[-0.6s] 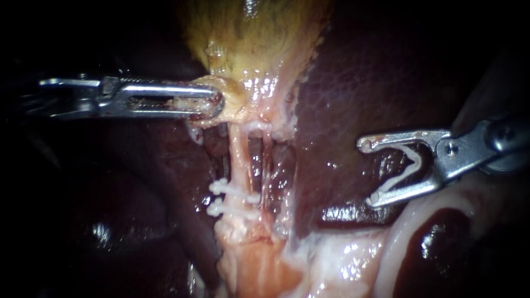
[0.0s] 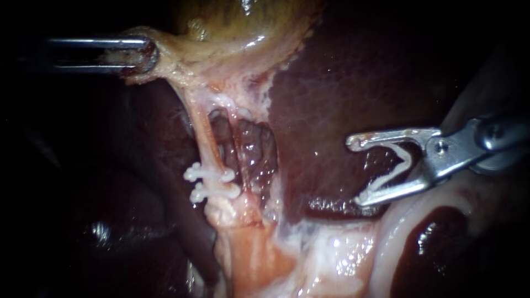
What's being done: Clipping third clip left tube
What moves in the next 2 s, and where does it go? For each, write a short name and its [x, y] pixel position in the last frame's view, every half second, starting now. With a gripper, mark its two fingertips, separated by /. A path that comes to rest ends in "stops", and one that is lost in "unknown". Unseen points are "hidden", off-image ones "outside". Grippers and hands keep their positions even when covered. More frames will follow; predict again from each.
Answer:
white surgical clip: [387, 165] [313, 162] [245, 155] [209, 142] [205, 127]
right gripper: [348, 142]/[357, 201] [278, 141]/[276, 195] [217, 139]/[208, 181] [180, 123]/[171, 166] [173, 111]/[161, 150]

